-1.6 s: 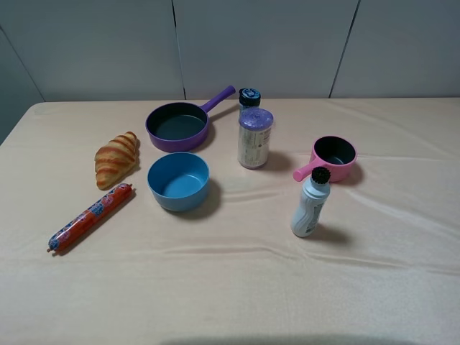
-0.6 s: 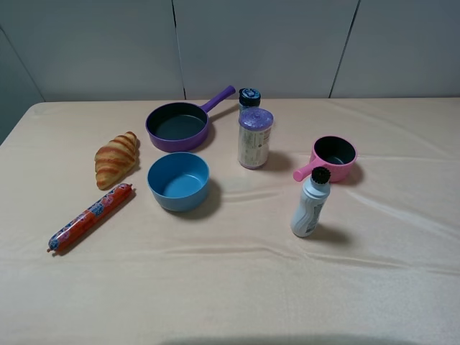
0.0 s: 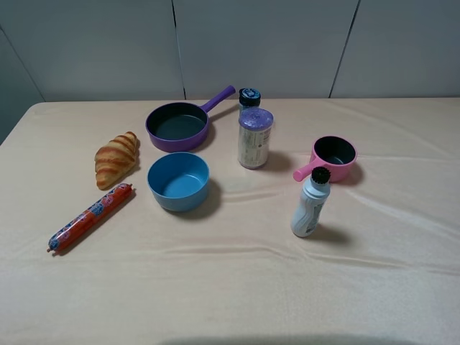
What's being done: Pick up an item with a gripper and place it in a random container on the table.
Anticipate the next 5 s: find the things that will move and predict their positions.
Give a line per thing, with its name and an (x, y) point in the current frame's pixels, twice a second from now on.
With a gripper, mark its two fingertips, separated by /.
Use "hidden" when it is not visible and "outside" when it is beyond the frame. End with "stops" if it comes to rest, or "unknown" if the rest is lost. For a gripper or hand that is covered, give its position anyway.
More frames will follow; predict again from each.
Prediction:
black robot gripper: outside outside outside outside outside (53, 151)/(60, 136) (117, 143)/(125, 129) (181, 126)/(186, 109) (219, 114)/(226, 96) (239, 116)/(242, 97) (258, 119)/(258, 98)

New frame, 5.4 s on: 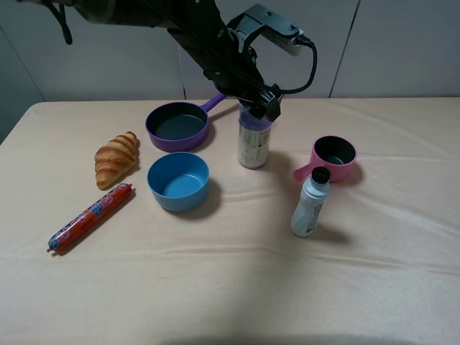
purple cylindrical roll with white label: (254, 139) (254, 139) (254, 139) (255, 139) (256, 139) (256, 139) (256, 130) (256, 119) (252, 99) (228, 82) (189, 71)
black robot gripper: (272, 121)/(270, 99) (270, 135)/(268, 110) (268, 150)/(265, 121) (266, 150)/(265, 122) (262, 147)/(263, 125) (262, 146)/(263, 126) (262, 137)/(264, 117) (263, 123)/(264, 104) (262, 104)/(262, 85) (240, 85)/(238, 66) (201, 74)/(198, 56)

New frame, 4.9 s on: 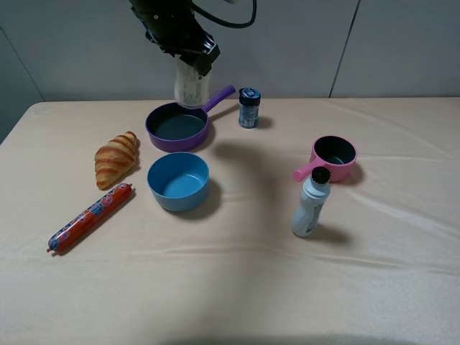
purple cylindrical roll with white label: (191, 72) (175, 64) (182, 73) (184, 88) (186, 100) (186, 101) (186, 101) (186, 101) (186, 101) (186, 110) (186, 110)
black robot gripper: (203, 75)/(201, 58) (185, 66)/(183, 49) (193, 75)/(189, 59) (195, 92)/(191, 75) (196, 104)/(192, 87) (196, 106)/(193, 88) (196, 106)/(193, 88) (196, 106)/(193, 88) (196, 106)/(193, 88) (202, 107)/(188, 83) (204, 108)/(187, 82)

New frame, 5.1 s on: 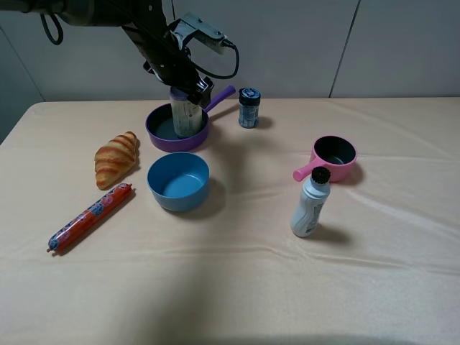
black robot gripper: (204, 109)/(187, 81) (204, 97)/(185, 71) (190, 80)/(170, 55) (150, 73)/(131, 48) (76, 98)/(66, 75) (9, 150)/(19, 132) outside outside outside outside outside

